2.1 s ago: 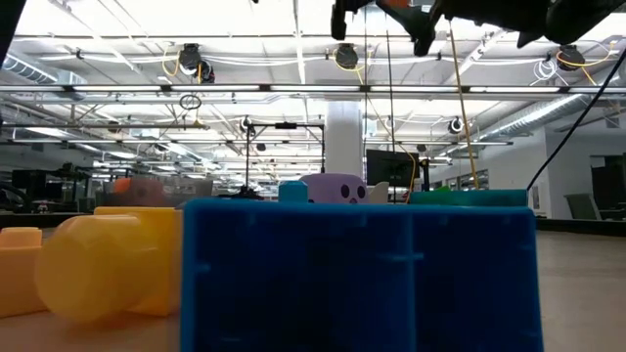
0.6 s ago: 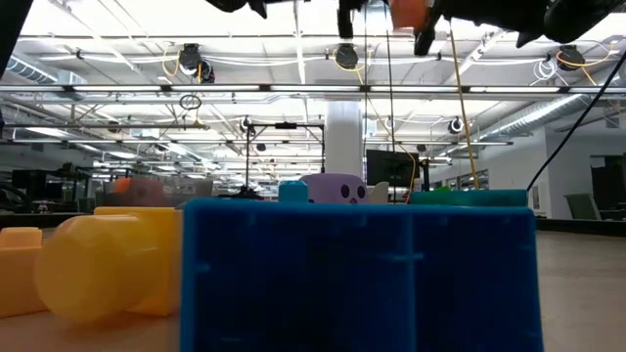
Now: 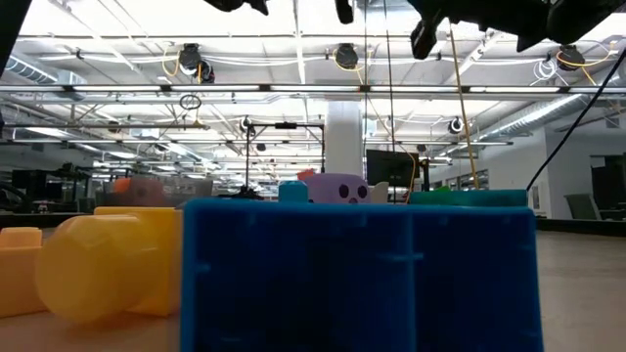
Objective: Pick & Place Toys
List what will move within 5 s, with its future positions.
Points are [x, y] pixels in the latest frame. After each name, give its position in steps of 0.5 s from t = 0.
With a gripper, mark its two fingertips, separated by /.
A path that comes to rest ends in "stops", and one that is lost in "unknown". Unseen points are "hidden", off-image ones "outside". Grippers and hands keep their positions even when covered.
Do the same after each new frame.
orange toy block: [308, 180] [257, 200] [257, 200] [257, 200] [257, 200] [257, 200] [257, 200] [264, 187] [297, 122] [331, 76] [364, 29]
robot's left gripper: outside outside [285, 85]/[303, 69] [264, 143]/[288, 135] [251, 183]/[276, 183] [249, 187]/[274, 187] [246, 206]/[272, 207] [253, 209]/[267, 209] [295, 128]/[307, 120] [351, 19]/[358, 0] outside
robot's right gripper: outside outside outside outside/[390, 7] outside/[391, 16] outside/[392, 19] outside/[393, 23] outside/[393, 24] outside/[382, 38] outside/[376, 37] outside/[374, 16]

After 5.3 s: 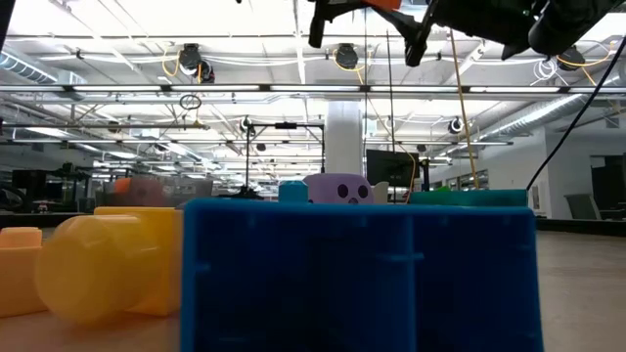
orange toy block: [384, 1] [389, 0] [402, 48] [446, 125] [473, 170] [475, 185] [476, 193] stops
robot's right gripper: outside/[372, 5] outside [385, 17]/[382, 34] [455, 140]/[463, 144] [470, 182]/[479, 182] [456, 179]/[477, 182] [414, 74]/[424, 98] outside/[400, 38] outside/[397, 19] outside/[410, 1] outside

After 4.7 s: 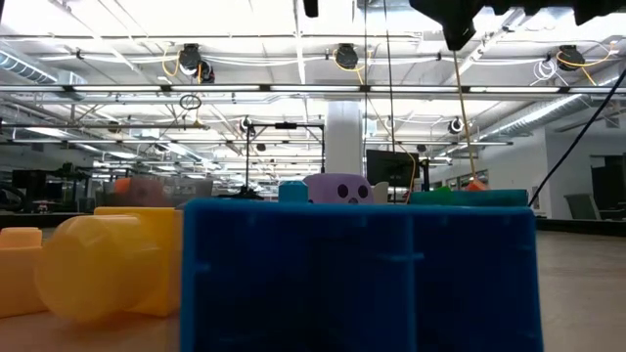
robot's left gripper: outside [312, 33]/outside [265, 132]/[297, 121] [243, 204]/[276, 206] [242, 233]/[274, 238] [250, 237]/[264, 238] [285, 137]/[299, 127] [349, 20]/outside outside outside outside
robot's right gripper: outside/[410, 1] outside outside/[400, 13] outside/[397, 15] outside/[400, 16] outside/[401, 18] outside/[399, 7] outside/[383, 6] outside outside outside

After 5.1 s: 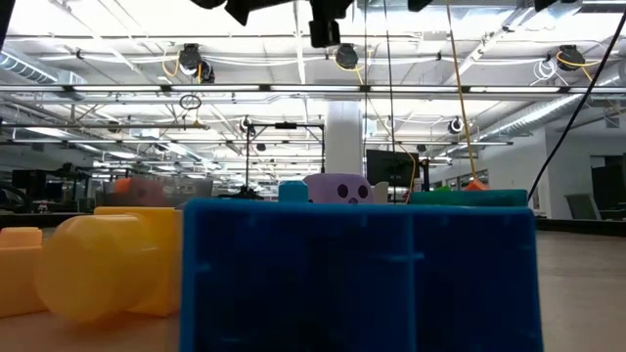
pale green toy block: hidden [420, 57] [451, 124] [465, 164] [471, 182] [473, 188] stops
robot's left gripper: outside [372, 4]/outside outside outside outside outside outside outside outside outside [299, 121]/[341, 85]
robot's right gripper: outside [415, 20]/[414, 23] [460, 120]/[462, 120] [475, 164]/[477, 164] [470, 175]/[476, 178] [415, 87]/[421, 103] outside outside outside outside outside

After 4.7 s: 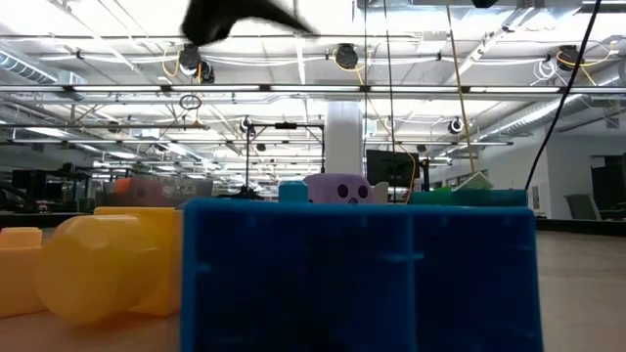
robot's left gripper: [326, 31]/outside [288, 153]/[332, 123] [262, 206]/[311, 186] [237, 233]/[285, 222] [266, 223]/[314, 205] [259, 221]/[302, 210] [272, 212]/[307, 205] [290, 206]/[321, 201] [286, 209]/[316, 204] [289, 210]/[308, 207] [298, 210]/[317, 204]

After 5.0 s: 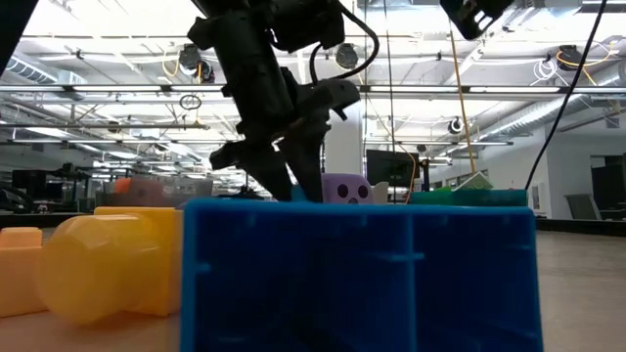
teal toy block: [303, 209] [372, 92] [416, 11] hidden hidden hidden hidden [442, 85] [476, 132] [506, 171] [507, 189]
robot's left gripper: [298, 210]/[317, 204] [373, 90]/[388, 70] [403, 4]/outside outside outside outside outside outside outside outside outside
robot's right gripper: outside outside outside outside outside outside outside [430, 7]/[423, 27] [462, 127]/[470, 133] [491, 164]/[502, 168] [474, 148]/[490, 155]

